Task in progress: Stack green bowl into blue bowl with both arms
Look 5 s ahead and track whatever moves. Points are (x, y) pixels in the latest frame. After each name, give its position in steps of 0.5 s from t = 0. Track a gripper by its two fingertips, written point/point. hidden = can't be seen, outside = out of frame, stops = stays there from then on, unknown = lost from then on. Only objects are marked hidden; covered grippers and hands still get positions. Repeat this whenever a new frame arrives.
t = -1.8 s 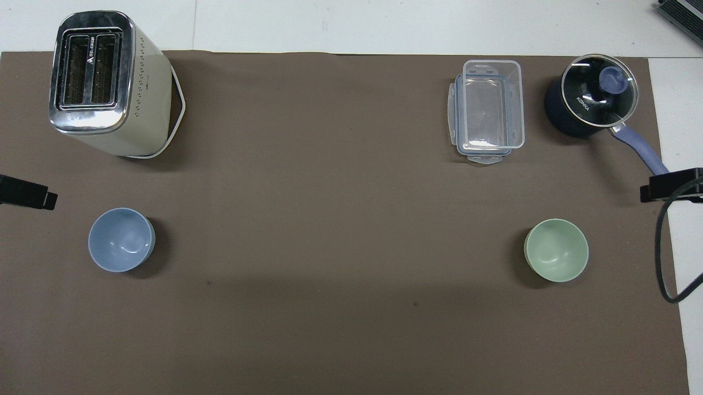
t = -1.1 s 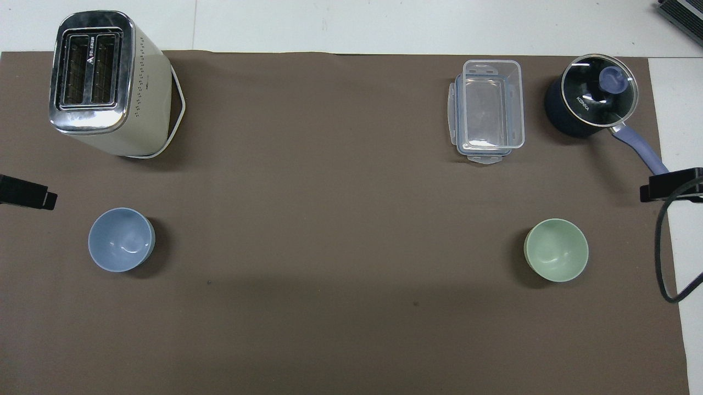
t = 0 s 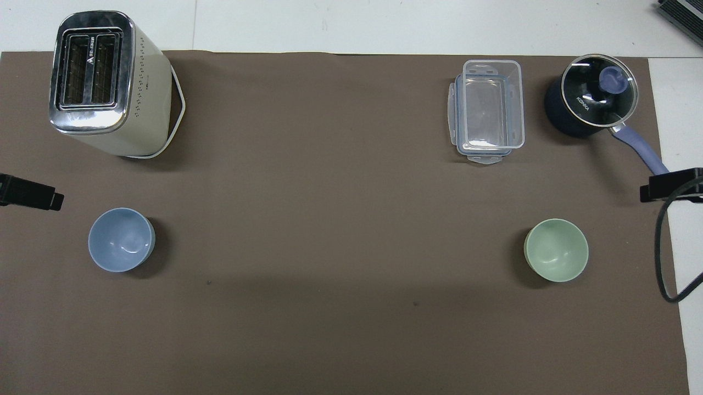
robot's left gripper: (53, 201)/outside (53, 201)/outside (53, 201)/outside (53, 201)/outside (53, 201)/outside (53, 201)/outside (52, 200)/outside (47, 200)/outside (20, 201)/outside (30, 213)/outside (35, 236)/outside
robot's right gripper: outside/(647, 193) outside/(647, 193) outside/(647, 193) outside/(647, 193) outside/(647, 193) outside/(646, 193) outside/(644, 193) outside/(640, 195) (690, 199)/(633, 201) (635, 211)/(588, 213) (606, 224)/(564, 226)

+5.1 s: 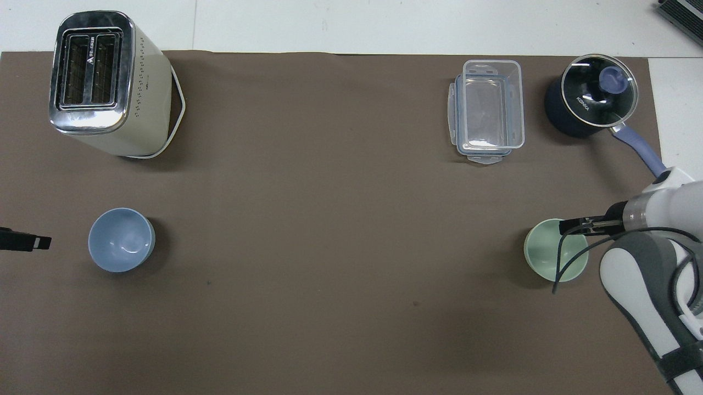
blue bowl: (121, 239) (121, 239) (121, 239) (120, 237) (123, 233) (195, 237) (293, 242) (340, 246) (349, 250) stops
green bowl: (556, 250) (556, 250) (556, 250) (549, 241) (547, 234) (568, 229) (550, 221) (501, 218) (470, 216) (456, 215) (426, 217)
robot's left gripper: (42, 241)/(3, 234) (83, 242)/(53, 239) (102, 235)/(76, 234) (96, 234)/(94, 234) (99, 226)/(97, 225) (165, 229)/(163, 229) (264, 243)/(262, 243) (317, 246)/(316, 246) (321, 249)/(319, 249) (330, 245)/(298, 248) (264, 228)/(221, 228)
robot's right gripper: (605, 226)/(563, 228) (604, 233)/(564, 236) (589, 232)/(558, 234) (572, 232)/(569, 232) (576, 230)/(574, 231) (599, 221)/(597, 221) (596, 214)/(594, 214) (537, 212)/(534, 212) (495, 210)/(493, 210) (486, 212)/(484, 212) (466, 214)/(464, 214)

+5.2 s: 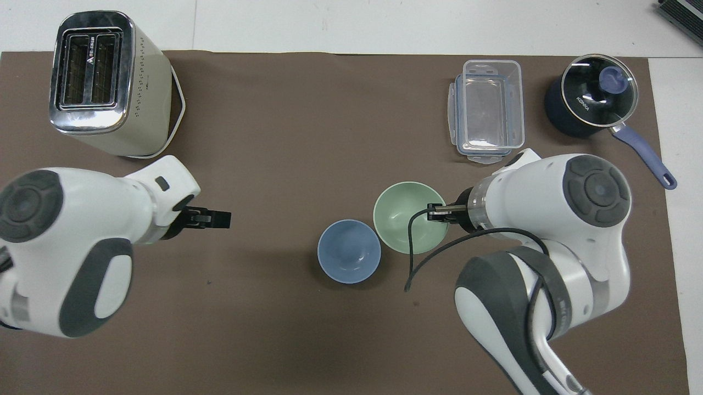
green bowl: (410, 217) (369, 232) (351, 235) (348, 248) stops
robot's left gripper: (221, 218)/(176, 214) (108, 185)/(51, 175) (72, 165)/(11, 154) (58, 171)/outside (61, 179)/(1, 168) (60, 194)/(0, 183) stops
robot's right gripper: (445, 216)/(443, 216) (405, 231)/(403, 231) (385, 232)/(383, 232) (380, 244)/(378, 244) (381, 246)/(379, 246) (380, 246)/(378, 246) (389, 243)/(367, 244) (414, 224)/(373, 222) (467, 198)/(421, 193) (531, 185)/(478, 176) (574, 189)/(516, 176)

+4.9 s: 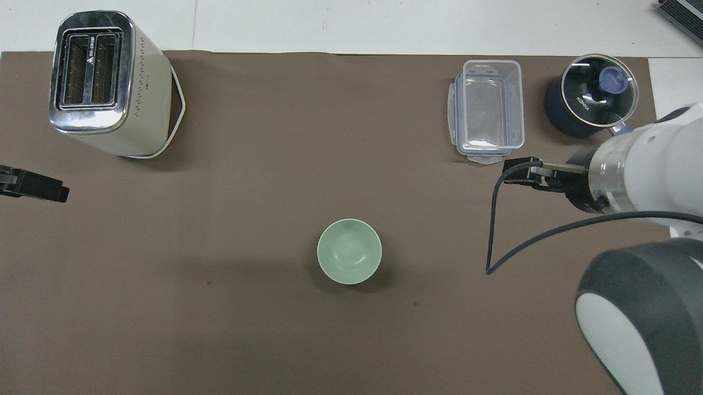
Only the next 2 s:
robot's right gripper: (565, 189)/(508, 176) (655, 198)/(592, 175) outside/(661, 193) (684, 214)/(619, 201) (684, 214)/(619, 201)

